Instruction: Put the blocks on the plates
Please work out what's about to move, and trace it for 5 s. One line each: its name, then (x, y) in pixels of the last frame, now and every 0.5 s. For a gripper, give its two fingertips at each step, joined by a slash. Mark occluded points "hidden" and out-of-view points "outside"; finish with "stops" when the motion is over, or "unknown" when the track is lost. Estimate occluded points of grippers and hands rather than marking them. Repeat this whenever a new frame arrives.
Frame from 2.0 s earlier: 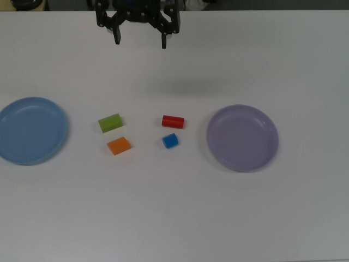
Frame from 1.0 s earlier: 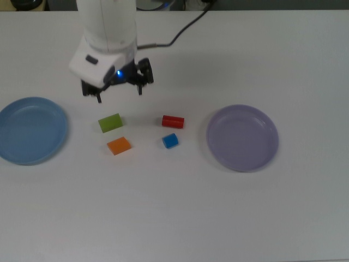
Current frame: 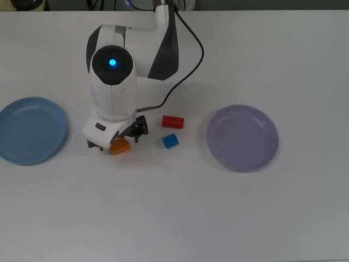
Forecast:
orange block: (119, 146) (114, 146) (90, 142) (52, 133) (43, 131) (46, 131) stops
green block: hidden hidden (111, 123) (111, 123) (111, 123) (111, 123) (111, 123) (109, 124) (92, 123) (45, 125) (29, 146)
gripper: (103, 148)/(135, 140) (106, 152)/(128, 147) (73, 145)/(93, 143) (25, 130)/(45, 131) (35, 134)/(55, 135) (35, 119)/(69, 119) (88, 121)/(120, 113) (93, 122)/(116, 115) (81, 120)/(103, 115) (32, 119)/(57, 117) (18, 131)/(37, 131)

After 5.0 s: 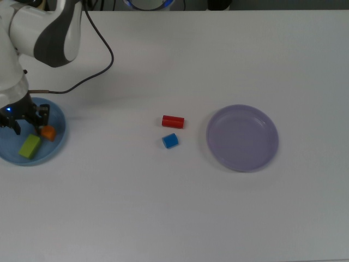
green block: (30, 147) (23, 137) stops
short blue cylinder: (170, 141) (170, 141) (170, 141) (170, 141) (170, 141) (170, 141) (170, 146) (198, 139) (222, 136) stops
gripper: (18, 132)/(39, 131) (16, 130)/(43, 130) (83, 129)/(118, 124) (144, 129)/(175, 120) (145, 138)/(175, 129) (158, 138)/(179, 132) (162, 144)/(174, 140) (189, 138)/(202, 133) (215, 134)/(226, 129) (211, 134)/(232, 128) (177, 117)/(209, 116)

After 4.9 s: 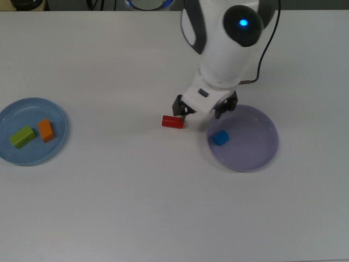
red cylinder: (173, 122) (173, 122) (173, 122) (171, 122) (191, 129) (217, 136) (233, 143) (234, 150) (230, 146) (231, 147) (232, 148)
gripper: (184, 119)/(216, 116) (161, 111)/(191, 117) (159, 114)/(189, 119) (157, 117)/(182, 122) (152, 126)/(175, 131) (223, 133)/(247, 133) (220, 140)/(242, 140) (220, 137)/(252, 137) (164, 101)/(200, 110) (123, 44)/(163, 52) (94, 15)/(137, 20)

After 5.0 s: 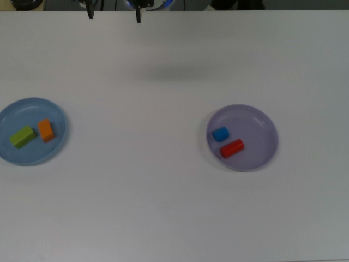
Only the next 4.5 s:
gripper: (94, 15)/(137, 20) (93, 26)/(137, 31) (96, 27)/(139, 32) (97, 28)/(140, 33) (97, 28)/(140, 33) (102, 31)/(144, 35) stops

